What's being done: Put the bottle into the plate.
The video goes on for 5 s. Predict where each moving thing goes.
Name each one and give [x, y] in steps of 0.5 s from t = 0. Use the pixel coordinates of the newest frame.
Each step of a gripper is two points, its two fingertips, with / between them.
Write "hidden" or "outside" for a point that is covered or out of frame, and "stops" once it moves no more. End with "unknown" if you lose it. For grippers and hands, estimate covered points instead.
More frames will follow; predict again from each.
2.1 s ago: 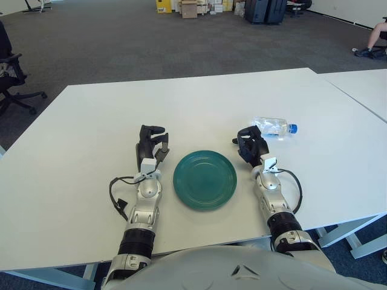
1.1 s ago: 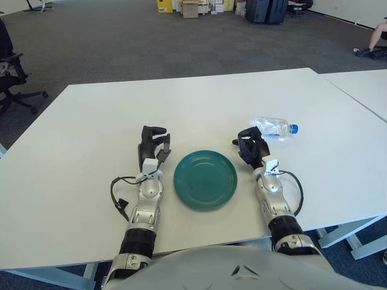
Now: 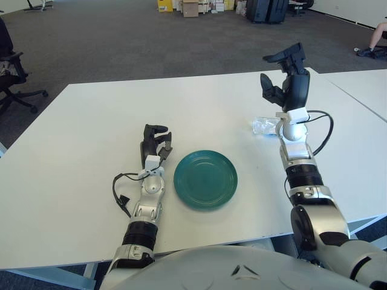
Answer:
right gripper: [262, 74]/[264, 59] [257, 66]/[262, 34] [255, 68]/[260, 28] [260, 87]/[259, 48] [265, 106]/[259, 68] [266, 117]/[256, 81] [265, 123]/[253, 88] [266, 128]/[251, 94] [266, 131]/[250, 99] [268, 133]/[252, 101] [269, 135]/[254, 103]

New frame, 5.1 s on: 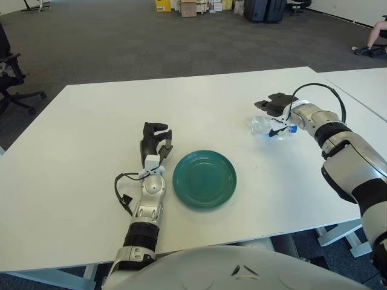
right gripper: [269, 136]/[255, 104] [269, 137]/[255, 106] [268, 139]/[256, 107] [268, 140]/[256, 109] [267, 141]/[256, 110] [266, 143]/[256, 111] [267, 143]/[258, 111] [268, 144]/[261, 112] stops

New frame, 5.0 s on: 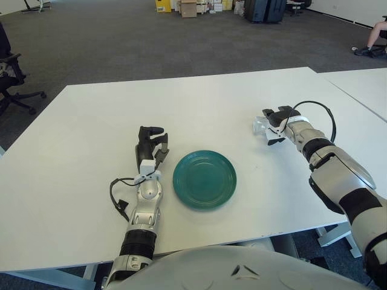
clear plastic bottle with blue cap: [275, 127] [272, 128] [270, 130] [270, 131] [270, 132] [271, 126] [269, 90] [255, 80] [239, 79] [225, 117] [222, 145]
right gripper: [268, 144]/[263, 112] [264, 144]/[262, 116] [259, 144]/[261, 120] [260, 145]/[260, 121] [260, 145]/[260, 121] [261, 139]/[262, 116] [259, 105]/[260, 80] [248, 98]/[245, 71] [236, 98]/[227, 70] [230, 134]/[209, 111] [232, 157]/[206, 141]

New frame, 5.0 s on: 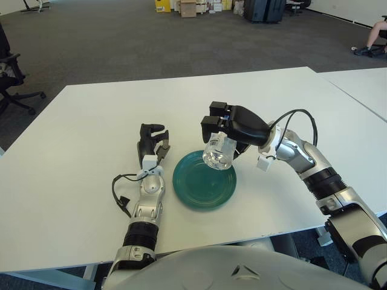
clear plastic bottle with blue cap: [222, 145] [221, 156] [221, 164] [221, 168] [221, 171] [221, 174] [221, 176] [219, 172] [216, 168] [205, 173] [197, 175]
right gripper: [232, 157]/[206, 141] [234, 166]/[204, 153] [234, 172]/[204, 162] [234, 176]/[204, 167] [234, 180]/[204, 171] [233, 184]/[205, 175] [233, 185]/[206, 177] [232, 179]/[203, 172] [229, 174]/[200, 166] [224, 180]/[190, 159] [224, 183]/[185, 153]

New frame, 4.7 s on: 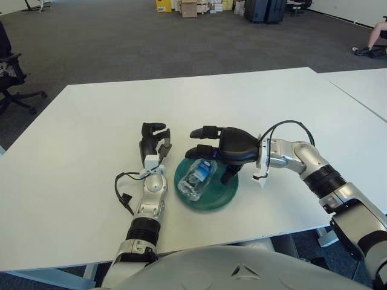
right gripper: [223, 182]/[186, 155] [225, 183]/[185, 152] [226, 178]/[184, 145] [228, 150]/[197, 114] [233, 107]/[220, 69] [240, 91]/[237, 65] [242, 102]/[237, 83] [243, 113]/[238, 97] [243, 120]/[239, 106] [238, 127]/[236, 116] [234, 131]/[235, 122]

